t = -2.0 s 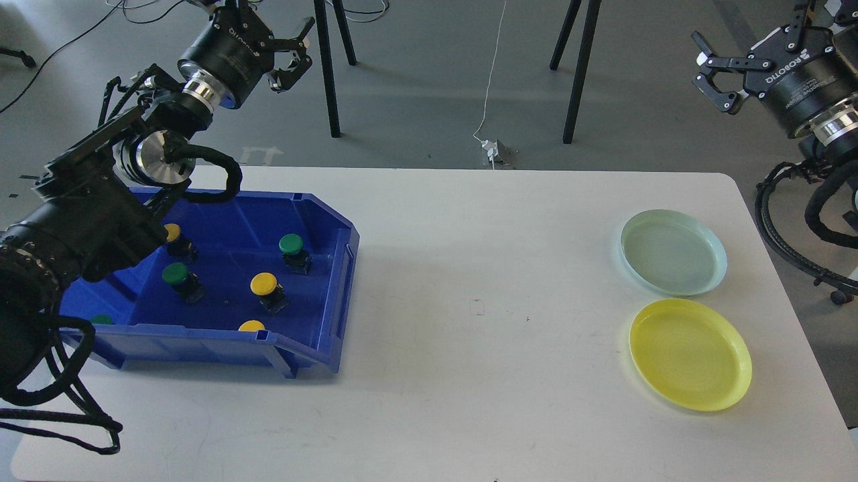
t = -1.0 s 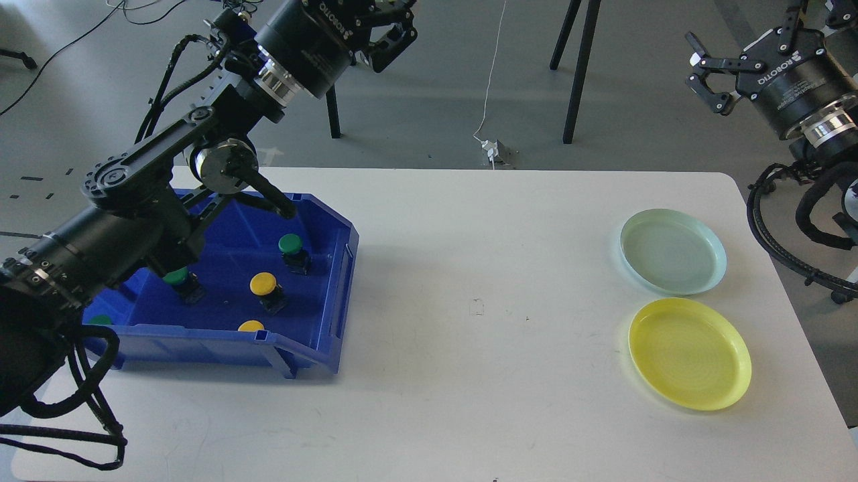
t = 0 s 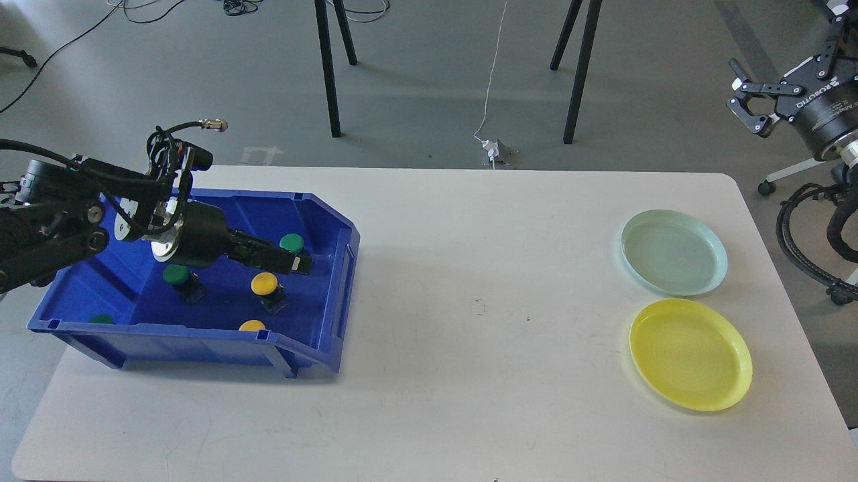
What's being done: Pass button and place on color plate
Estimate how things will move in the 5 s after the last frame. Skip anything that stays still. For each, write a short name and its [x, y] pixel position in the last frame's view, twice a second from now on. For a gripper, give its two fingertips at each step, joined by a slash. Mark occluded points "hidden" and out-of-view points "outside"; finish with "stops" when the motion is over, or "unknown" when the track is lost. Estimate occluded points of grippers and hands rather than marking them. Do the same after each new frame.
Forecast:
robot's left gripper: [301, 266]/[263, 254] [295, 269]/[256, 258] [275, 277]/[236, 264] [279, 284]/[240, 270] [284, 291]/[246, 278] [283, 288]/[251, 276] [281, 295]/[255, 286] [279, 287]/[258, 280] [279, 288]/[260, 281] [272, 289]/[267, 287] [264, 287]/[260, 285]
robot's right gripper: outside/[736, 56] [817, 1]/[741, 59] [816, 6]/[741, 63] [815, 11]/[741, 67] [815, 12]/[741, 68] [813, 15]/[740, 71] stops

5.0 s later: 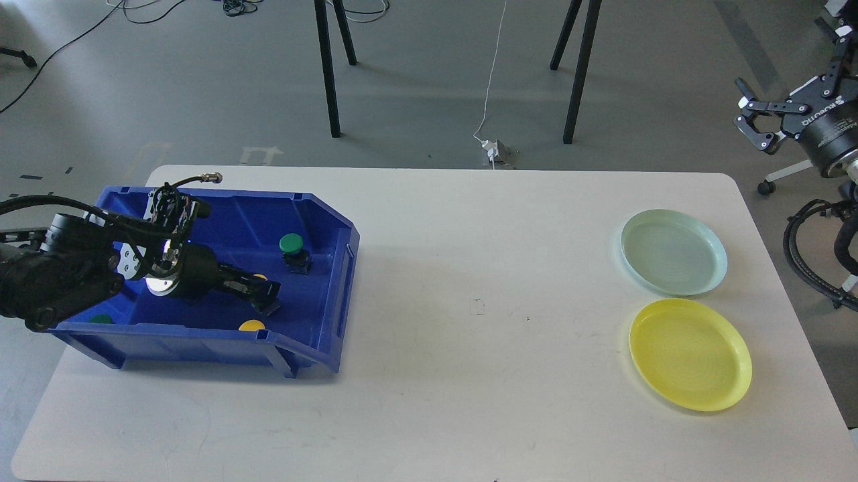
yellow push button: [263, 296] [233, 249] [298, 109] [436, 58] [454, 64] [453, 63] [452, 63] [450, 62] [465, 65] [609, 104] [750, 207]
robot's left gripper: [263, 287]/[259, 285] [234, 243]/[230, 242] [277, 88]/[274, 91] [431, 45]/[431, 52] [438, 55]/[439, 62] [437, 55]/[437, 62] [436, 55]/[437, 62] [435, 54]/[435, 61] [426, 33]/[432, 85] stops
robot's right gripper: [817, 19]/[743, 74] [826, 12]/[749, 67] [845, 10]/[765, 63] [706, 24]/[651, 89] [554, 43]/[509, 106] [477, 33]/[439, 99] [470, 26]/[440, 79] [455, 43]/[447, 57] [455, 47]/[453, 51] [567, 53]/[565, 56] [775, 211]/[775, 214]

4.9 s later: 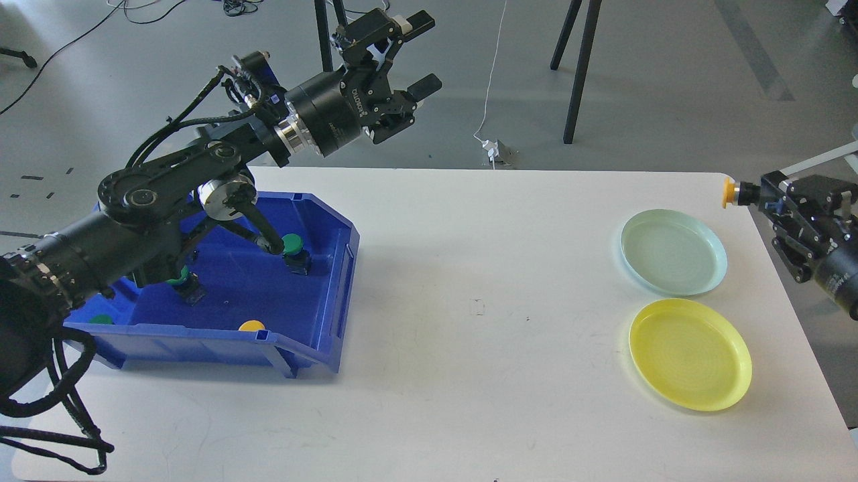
yellow push button: [751, 194] [740, 319] [698, 345] [673, 337] [665, 335] stops
robot's left gripper: [429, 33]/[436, 90] [429, 33]/[436, 90] [429, 33]/[436, 90] [363, 16]/[372, 74] [237, 167]/[202, 169] [182, 255]/[139, 239] [187, 273]/[143, 261] [195, 277]/[153, 265] [190, 284]/[161, 276] stops
robot's right gripper: [765, 188]/[764, 191] [756, 323]/[757, 334] [727, 319]/[728, 359] [724, 215]/[707, 265] [757, 87]/[700, 143] [756, 97]/[698, 150] [755, 101]/[698, 154] [757, 105]/[700, 158] stops

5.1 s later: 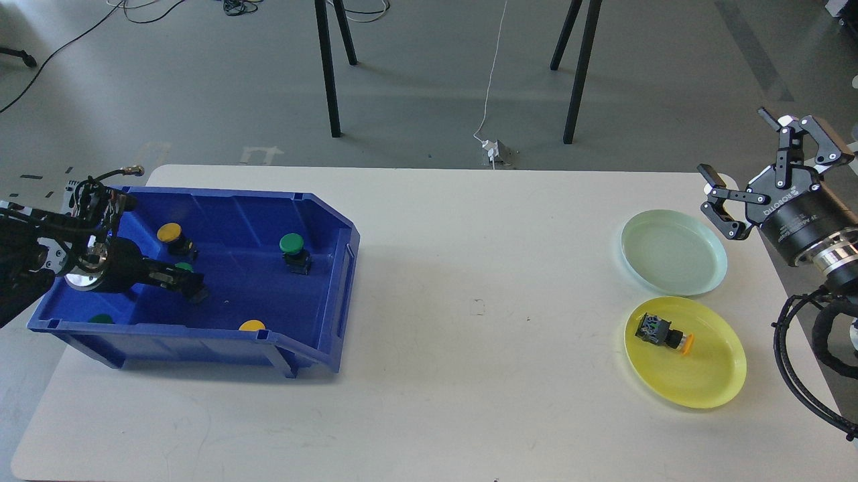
green push button: [189, 281] [195, 264] [200, 246] [275, 92] [394, 65] [409, 59] [409, 59] [417, 67] stops
robot's left gripper: [191, 280]/[166, 274] [183, 281]/[177, 279] [193, 248]/[188, 246] [255, 65]/[252, 68] [382, 50]/[382, 56] [388, 62]/[388, 69] [389, 63]/[389, 70] [398, 67]/[398, 75] [398, 66]/[398, 74] [397, 66]/[397, 74] [387, 48]/[388, 93]
robot's right gripper: [761, 108]/[704, 160] [762, 108]/[705, 161] [764, 110]/[707, 162] [760, 114]/[704, 166] [672, 73]/[622, 126] [496, 61]/[469, 114] [440, 40]/[419, 96] [430, 42]/[411, 97] [430, 40]/[415, 82] [415, 50]/[410, 63] [415, 54]/[413, 59]

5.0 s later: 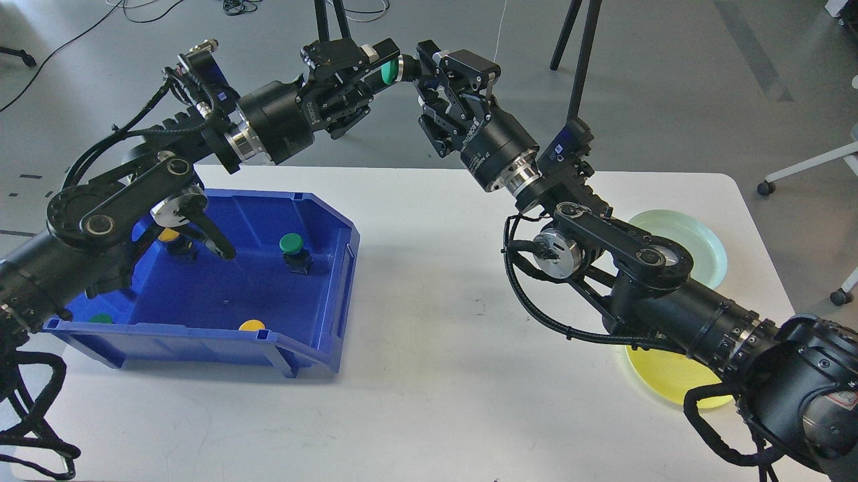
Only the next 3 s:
green push button: [416, 68] [486, 80] [691, 154] [709, 221] [701, 224] [692, 227] [688, 229]
robot's left gripper: [386, 48]/[387, 93] [381, 46]/[383, 94] [382, 46]/[384, 94] [381, 44]/[384, 93] [379, 44]/[383, 94] outside/[348, 60] outside/[246, 53]
robot's right gripper: [415, 54]/[413, 59] [495, 49]/[493, 54] [710, 154]/[708, 158] [722, 223]/[720, 230] [705, 222]/[689, 258] [683, 128]/[651, 174] [705, 30]/[643, 88]

